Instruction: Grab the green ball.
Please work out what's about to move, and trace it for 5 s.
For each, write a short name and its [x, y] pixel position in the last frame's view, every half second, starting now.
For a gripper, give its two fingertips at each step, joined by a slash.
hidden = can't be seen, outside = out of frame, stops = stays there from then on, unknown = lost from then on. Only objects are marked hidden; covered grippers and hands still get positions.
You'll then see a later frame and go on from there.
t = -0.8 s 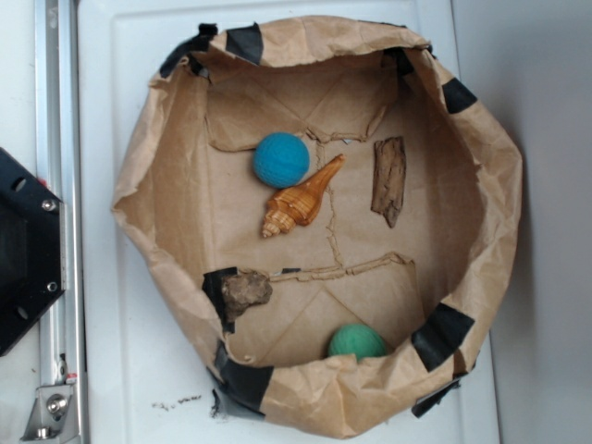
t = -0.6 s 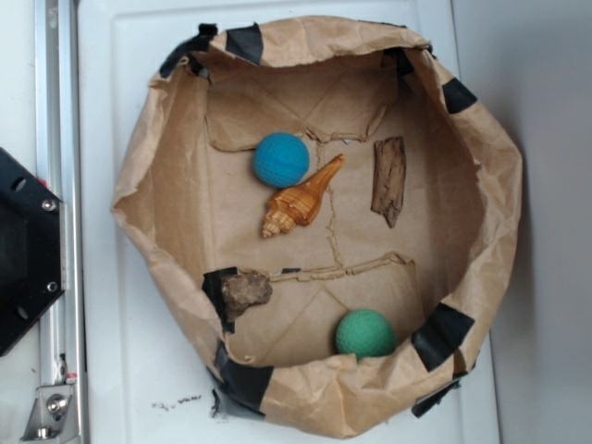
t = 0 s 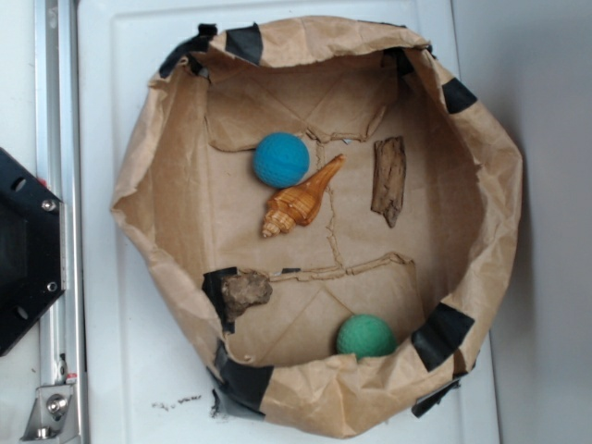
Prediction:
black robot gripper: outside outside outside [190, 97]/[264, 130] [231, 104]/[305, 148] [273, 111]/[347, 166] [313, 111]/[387, 163] [312, 156]/[383, 206] [303, 211]/[368, 252] [322, 236]/[389, 269] [314, 254]/[381, 284]

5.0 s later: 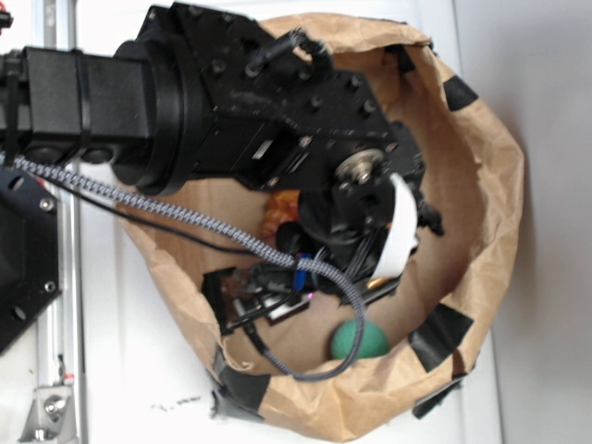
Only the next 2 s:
green ball: [359, 348] [359, 348] [363, 349] [366, 335] [381, 217]
black robot gripper: [314, 254]/[381, 284] [321, 298]/[387, 322] [336, 332]/[395, 352] [341, 317]/[395, 331] [357, 197]/[409, 207]

